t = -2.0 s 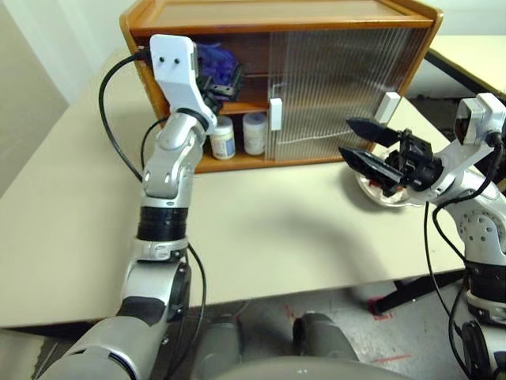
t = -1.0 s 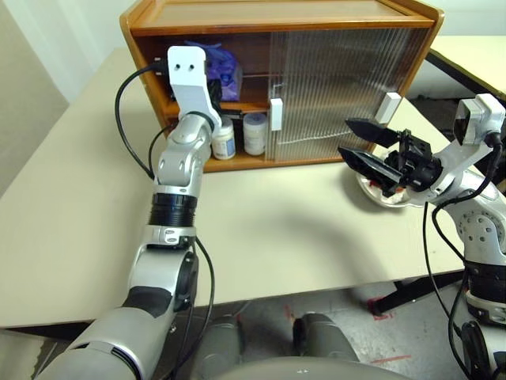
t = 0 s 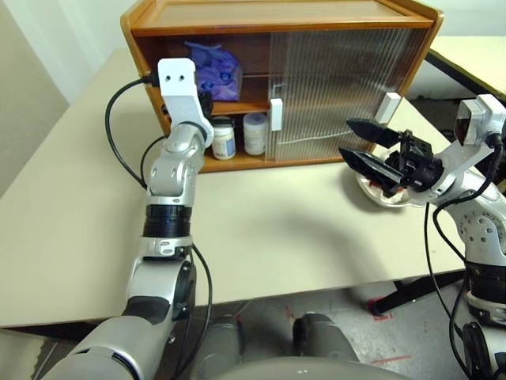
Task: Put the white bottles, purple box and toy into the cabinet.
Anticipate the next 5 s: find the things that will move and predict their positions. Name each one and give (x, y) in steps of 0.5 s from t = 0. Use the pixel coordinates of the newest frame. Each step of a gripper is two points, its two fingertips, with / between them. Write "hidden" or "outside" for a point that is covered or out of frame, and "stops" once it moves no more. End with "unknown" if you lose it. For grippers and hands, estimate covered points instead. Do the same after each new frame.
purple box: (211, 73) (212, 69) (210, 70) (208, 71) (205, 71) (202, 72) (199, 72) (197, 73) (198, 72) (202, 71) (205, 71)
ribbed glass sliding door: (331, 94) (330, 94) (328, 93) (326, 93) (323, 93) (320, 94) (317, 94) (311, 94) (271, 96) (233, 99) (221, 100)
ribbed glass sliding door: (338, 94) (338, 94) (336, 93) (333, 93) (330, 93) (328, 93) (325, 93) (323, 93) (323, 93) (327, 93) (330, 93)
white plush toy with green hat: (394, 175) (393, 175) (391, 174) (388, 172) (386, 171) (383, 170) (380, 169) (378, 169) (379, 169) (382, 170) (385, 172)
steel bowl with handles: (387, 183) (387, 182) (385, 181) (382, 180) (379, 179) (377, 178) (375, 177) (373, 177) (374, 177) (376, 178) (379, 180)
left gripper: (200, 91)/(207, 91) (202, 85)/(209, 85) (212, 83)/(219, 84) (262, 105)/(268, 108) (309, 114)/(313, 116) (305, 115)/(310, 117) (282, 118)/(287, 119) (261, 120)/(266, 120) (226, 119)/(232, 119) (192, 119)/(198, 119) (180, 118)/(186, 118)
right gripper: (338, 148)/(346, 121) (339, 147)/(346, 120) (339, 146)/(346, 120) (340, 144)/(347, 117) (343, 149)/(350, 122) (346, 148)/(354, 121) (350, 149)/(358, 122) (353, 150)/(361, 122) (349, 149)/(357, 122) (344, 149)/(349, 123) (340, 148)/(345, 122)

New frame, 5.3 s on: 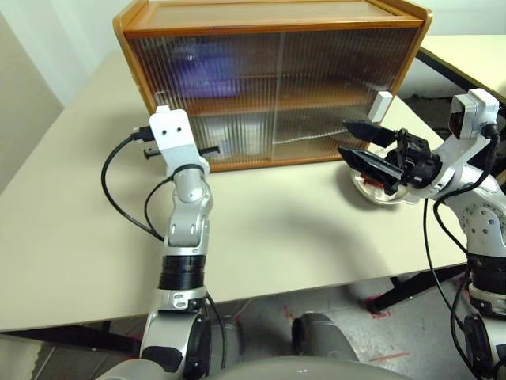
purple box: (207, 71) (206, 71) (194, 73) (191, 74) (198, 73) stops
ribbed glass sliding door: (213, 101) (213, 101) (202, 102) (201, 103) (206, 102) stops
ribbed glass sliding door: (332, 93) (331, 94) (321, 93) (317, 93) (322, 93) (324, 93) (321, 93) (307, 94) (272, 96) (232, 99) (223, 100)
white plush toy with green hat: (387, 173) (386, 172) (377, 169) (374, 169) (378, 170) stops
steel bowl with handles: (381, 180) (380, 180) (372, 177) (369, 176) (374, 177) stops
left gripper: (173, 118)/(179, 118) (240, 89)/(272, 106) (264, 97)/(291, 122) (247, 108)/(273, 135) (241, 107)/(271, 131) (237, 106)/(270, 127) (237, 102)/(271, 124) (237, 100)/(271, 122) (239, 100)/(272, 122) (241, 102)/(275, 123) (244, 104)/(278, 123)
right gripper: (338, 147)/(342, 122) (341, 146)/(348, 121) (355, 142)/(372, 121) (382, 116)/(410, 104) (385, 105)/(398, 100) (386, 100)/(390, 98) (380, 101)/(385, 100) (362, 105)/(366, 103) (326, 114)/(330, 111) (291, 119)/(294, 116) (299, 106)/(303, 103)

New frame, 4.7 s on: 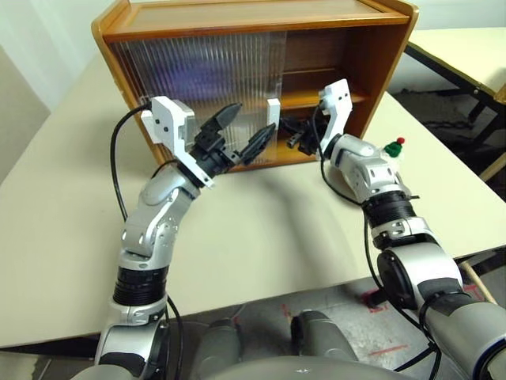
white plush toy with green hat: (379, 168) (383, 170) (379, 170) (375, 168) (376, 168) (379, 169) (382, 170) (384, 153) (376, 110) (351, 79) (338, 68)
left gripper: (242, 104)/(276, 123) (245, 104)/(279, 123) (254, 102)/(286, 122) (257, 103)/(289, 124) (254, 102)/(286, 123) (250, 101)/(283, 121) (246, 100)/(279, 120) (249, 99)/(284, 119) (251, 97)/(286, 118) (247, 98)/(281, 117) (242, 100)/(276, 118)
right gripper: (279, 121)/(282, 118) (311, 96)/(316, 93) (368, 106)/(395, 99) (385, 150)/(414, 144) (382, 165)/(408, 160) (375, 168)/(397, 163) (368, 171)/(386, 166) (383, 152)/(389, 149) (377, 109)/(384, 105) (353, 76)/(359, 73) (340, 64)/(347, 62)

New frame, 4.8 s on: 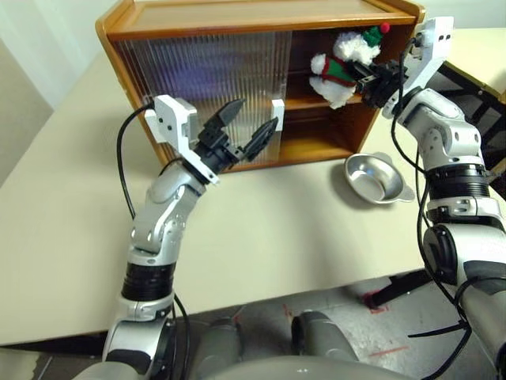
white plush toy with green hat: (342, 68) (332, 68) (327, 70) (325, 64) (322, 63) stops
left gripper: (244, 99)/(277, 118) (239, 101)/(275, 119) (235, 103)/(271, 120) (236, 101)/(272, 119) (242, 101)/(278, 120) (248, 104)/(284, 122) stops
right gripper: (345, 64)/(352, 62) (333, 64)/(339, 61) (327, 66)/(335, 62) (316, 72)/(348, 56) (327, 54)/(361, 41) (377, 83)/(406, 70) (403, 133)/(418, 115) (422, 178)/(425, 157) (411, 198)/(417, 177) (406, 206)/(413, 184) (402, 206)/(410, 183)

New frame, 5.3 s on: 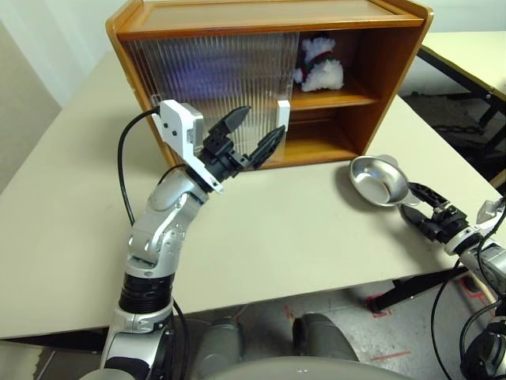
purple box: (204, 72) (206, 72) (205, 72) (205, 72) (205, 72) (213, 71) (228, 70) (232, 70) (231, 70) (228, 70) (219, 70)
ribbed glass sliding door: (211, 101) (213, 101) (212, 101) (212, 101) (212, 100) (219, 99) (233, 97) (236, 97) (235, 97) (233, 98) (225, 99)
ribbed glass sliding door: (231, 99) (232, 99) (231, 99) (231, 99) (232, 99) (239, 98) (252, 97) (255, 97) (255, 97) (252, 97) (245, 98)
white plush toy with green hat: (320, 64) (321, 65) (320, 65) (321, 64) (321, 64) (329, 65) (345, 66) (349, 66) (348, 66) (345, 67) (337, 69)
steel bowl with handles: (380, 181) (376, 177) (366, 175) (354, 160) (342, 141) (331, 130) (323, 127) (328, 129) (331, 130) (330, 131) (324, 130)
left gripper: (251, 106)/(285, 125) (252, 104)/(287, 123) (251, 103)/(286, 122) (252, 103)/(287, 122) (250, 103)/(285, 122) (243, 103)/(279, 121) (231, 103)/(268, 120) (229, 101)/(267, 120) (231, 100)/(270, 117) (236, 99)/(275, 117) (240, 98)/(278, 116)
right gripper: (401, 205)/(408, 183) (408, 188)/(409, 183) (399, 186)/(400, 182) (386, 173)/(387, 168) (370, 155)/(371, 150) (353, 143)/(356, 139) (342, 140)/(344, 135) (345, 142)/(348, 136) (352, 151)/(361, 131) (358, 154)/(367, 131) (338, 153)/(346, 137)

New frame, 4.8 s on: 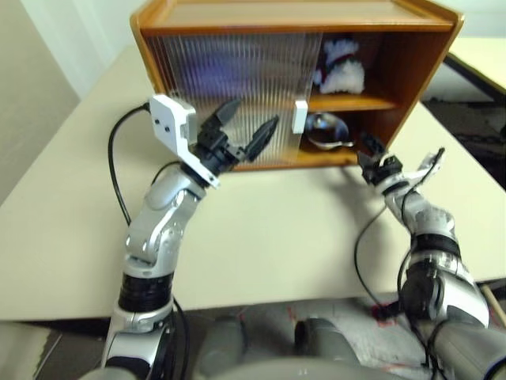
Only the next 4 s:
purple box: (223, 70) (214, 70) (217, 70) (223, 69) (220, 69) (216, 69) (210, 70) (206, 71) (217, 72)
ribbed glass sliding door: (229, 99) (221, 98) (223, 98) (228, 97) (226, 97) (223, 98) (217, 99) (213, 101) (223, 101)
ribbed glass sliding door: (247, 98) (240, 97) (243, 97) (251, 96) (296, 95) (336, 94) (338, 93) (333, 94) (340, 97)
white plush toy with green hat: (340, 67) (333, 71) (335, 71) (341, 72) (338, 71) (335, 71) (329, 70) (325, 70) (333, 74)
steel bowl with handles: (327, 131) (319, 129) (322, 129) (326, 129) (324, 129) (321, 128) (316, 127) (313, 128) (319, 131)
left gripper: (240, 99)/(278, 116) (240, 97)/(277, 115) (237, 96)/(274, 114) (236, 96)/(274, 113) (236, 96)/(274, 113) (240, 96)/(278, 114) (240, 102)/(276, 119) (206, 131)/(240, 142) (134, 207)/(174, 206)
right gripper: (358, 154)/(363, 133) (307, 153)/(320, 143) (266, 130)/(271, 127) (284, 115)/(288, 113) (332, 110)/(337, 109) (372, 110)/(378, 110) (348, 110)/(369, 106) (342, 156)/(372, 146) (355, 207)/(385, 196)

